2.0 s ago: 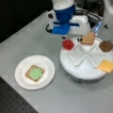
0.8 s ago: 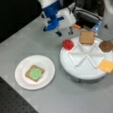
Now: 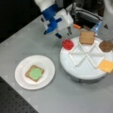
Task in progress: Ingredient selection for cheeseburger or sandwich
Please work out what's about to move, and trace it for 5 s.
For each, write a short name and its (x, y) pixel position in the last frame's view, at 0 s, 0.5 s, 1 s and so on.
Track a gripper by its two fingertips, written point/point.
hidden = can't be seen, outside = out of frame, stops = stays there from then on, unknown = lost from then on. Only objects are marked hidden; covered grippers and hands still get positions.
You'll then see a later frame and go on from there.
gripper: (62, 38)/(70, 36) (62, 41)/(69, 37) (63, 42)/(70, 38) (64, 41)/(70, 37) (65, 41)/(69, 36) (65, 42)/(69, 37) (65, 43)/(69, 38) (66, 43)/(69, 38) (66, 44)/(70, 38) (66, 43)/(69, 38) (67, 42)/(68, 40)

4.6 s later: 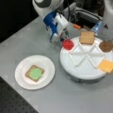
red tomato slice: (68, 45) (68, 44) (68, 44) (65, 42) (61, 39) (54, 42) (45, 48) (40, 55) (37, 58) (32, 60) (29, 64)
gripper: (66, 43)/(69, 39) (67, 42)/(68, 40) (67, 41)/(67, 41) (64, 38)/(64, 38) (60, 36)/(60, 36) (54, 39)/(54, 38) (44, 45)/(44, 45) (39, 52)/(39, 52) (36, 55)/(36, 55) (29, 56)/(30, 56) (28, 61)/(28, 61)

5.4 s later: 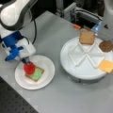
red tomato slice: (29, 68) (31, 70) (32, 71) (32, 71) (32, 71) (33, 70) (37, 75) stops
gripper: (28, 65)/(29, 65) (30, 67)/(30, 67) (30, 68)/(31, 68) (31, 68)/(31, 68) (31, 68)/(32, 68) (31, 67)/(32, 67) (30, 68)/(34, 67) (28, 68)/(36, 67) (27, 65)/(36, 64) (30, 61)/(38, 61) (43, 53)/(52, 52)

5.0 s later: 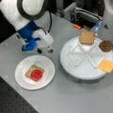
gripper: (43, 53)/(52, 52) (57, 48)/(67, 48) (66, 46)/(78, 49) (73, 45)/(86, 50) (78, 44)/(91, 51) (78, 45)/(91, 52) (79, 47)/(92, 53) (80, 48)/(94, 54) (80, 49)/(94, 56) (80, 50)/(94, 57) (80, 50)/(93, 57)

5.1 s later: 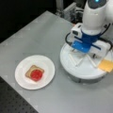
brown bread slice: hidden hidden hidden hidden hidden hidden hidden hidden (77, 39) (73, 41) (71, 42)
yellow cheese slice: (107, 66) (107, 66) (108, 64) (108, 63) (109, 61) (109, 61) (109, 60) (110, 59) (110, 57) (109, 53) (109, 51)
gripper: (80, 50)/(93, 57) (80, 50)/(93, 57) (79, 50)/(94, 56) (79, 51)/(94, 55) (79, 52)/(94, 55) (79, 53)/(94, 56) (80, 54)/(95, 55) (80, 54)/(95, 55) (80, 55)/(95, 54) (80, 56)/(94, 54) (79, 58)/(93, 55)

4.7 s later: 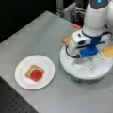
brown bread slice: (71, 41) (71, 42) (70, 43) (69, 43) (69, 43) (69, 43) (69, 43) (69, 43) (69, 43) stops
yellow cheese slice: (109, 52) (109, 51) (108, 50) (108, 49) (108, 49) (108, 49) (108, 49) (108, 50) (109, 50) (109, 51) (109, 51)

